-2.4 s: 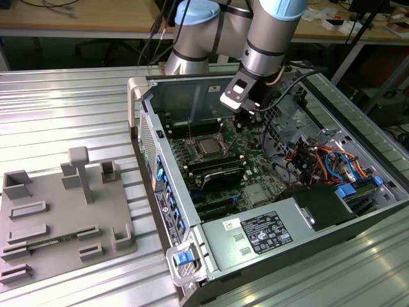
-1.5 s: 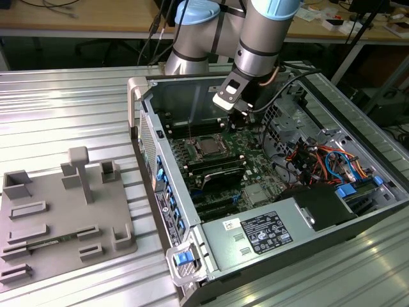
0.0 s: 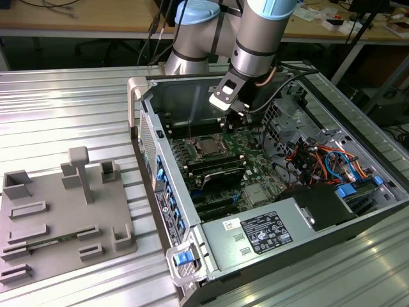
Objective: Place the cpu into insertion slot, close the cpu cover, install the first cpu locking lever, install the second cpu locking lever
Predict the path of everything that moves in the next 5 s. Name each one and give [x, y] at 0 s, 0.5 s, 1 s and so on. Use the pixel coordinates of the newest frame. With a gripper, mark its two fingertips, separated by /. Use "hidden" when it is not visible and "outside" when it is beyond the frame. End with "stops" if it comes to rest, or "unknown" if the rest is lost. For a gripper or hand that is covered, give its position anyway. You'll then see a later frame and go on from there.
metal cpu locking lever: [228, 139] [228, 139] [226, 140] [223, 141] [220, 143] [217, 147] [214, 151] stops
gripper: [231, 128]/[231, 128] [231, 128]/[231, 128] [230, 128]/[230, 128] [221, 131]/[221, 131] [213, 135]/[213, 135] [205, 140]/[204, 140] [203, 143]/[203, 143] [203, 143]/[203, 143] [203, 143]/[203, 143] stops

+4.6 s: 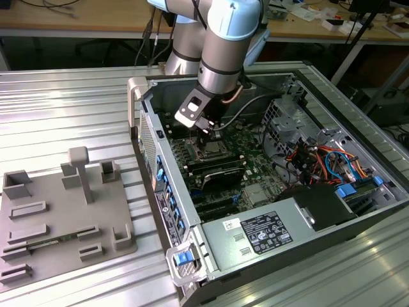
gripper: [203, 142]/[203, 142] [207, 141]/[207, 141] [210, 141]/[209, 140] [210, 141]/[210, 140] [210, 141]/[210, 140] [210, 139]/[210, 139] [212, 134]/[212, 133] [213, 130]/[213, 130] stops

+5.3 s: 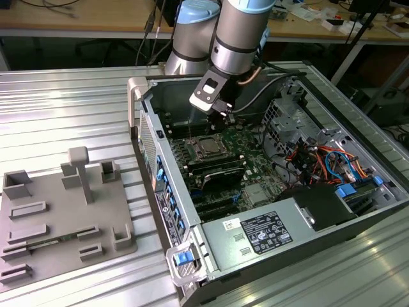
gripper: [213, 129]/[213, 129] [211, 129]/[211, 129] [207, 130]/[206, 130] [203, 131]/[203, 131] [200, 131]/[199, 131] [199, 131]/[199, 131] stops

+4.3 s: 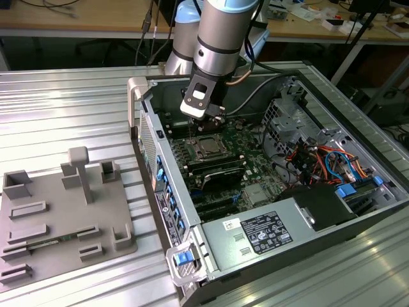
gripper: [199, 131]/[199, 131] [198, 131]/[198, 131] [194, 132]/[193, 132] [192, 132]/[192, 132] stops

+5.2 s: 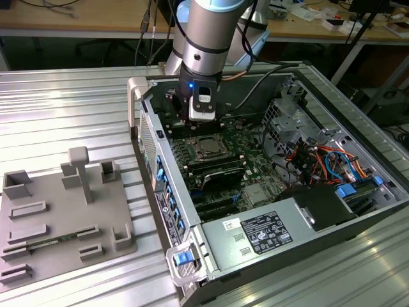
gripper: [190, 131]/[189, 131] [189, 130]/[189, 130] [189, 130]/[189, 130] [189, 130]/[188, 130] [188, 129]/[188, 129] [188, 128]/[187, 128] [187, 128]/[187, 128] [187, 127]/[186, 127] [188, 126]/[188, 126] [192, 125]/[192, 124] [196, 124]/[196, 124]

